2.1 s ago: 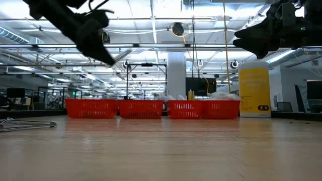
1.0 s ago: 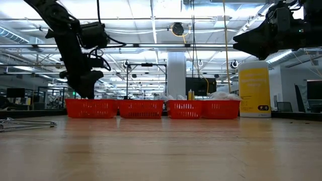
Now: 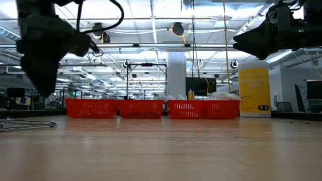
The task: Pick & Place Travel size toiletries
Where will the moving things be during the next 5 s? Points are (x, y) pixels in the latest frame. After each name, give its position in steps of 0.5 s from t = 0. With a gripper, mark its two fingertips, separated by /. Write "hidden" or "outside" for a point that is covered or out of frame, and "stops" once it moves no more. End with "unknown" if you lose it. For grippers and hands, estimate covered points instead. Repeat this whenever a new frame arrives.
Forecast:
silver metal wire clip: (25, 125) (48, 109) (71, 93) (95, 77) hidden hidden hidden hidden hidden hidden hidden
robot's left gripper: (52, 96)/(56, 92) (12, 133)/(21, 133) (19, 136)/(20, 136) (95, 82)/(95, 81) (103, 63)/(104, 63) (96, 88)/(97, 88) (90, 86)/(97, 84) (76, 45)/(82, 40) (76, 43)/(74, 34) (79, 51)/(77, 44) (79, 53)/(77, 46)
robot's right gripper: (232, 46)/(231, 52) (232, 46)/(231, 52) (232, 46)/(231, 52) (232, 46)/(231, 52) (232, 46)/(231, 52) (232, 47)/(231, 53) (232, 45)/(231, 52) (234, 40)/(233, 46) (239, 38)/(238, 45) (251, 34)/(245, 42) (247, 47)/(243, 52)

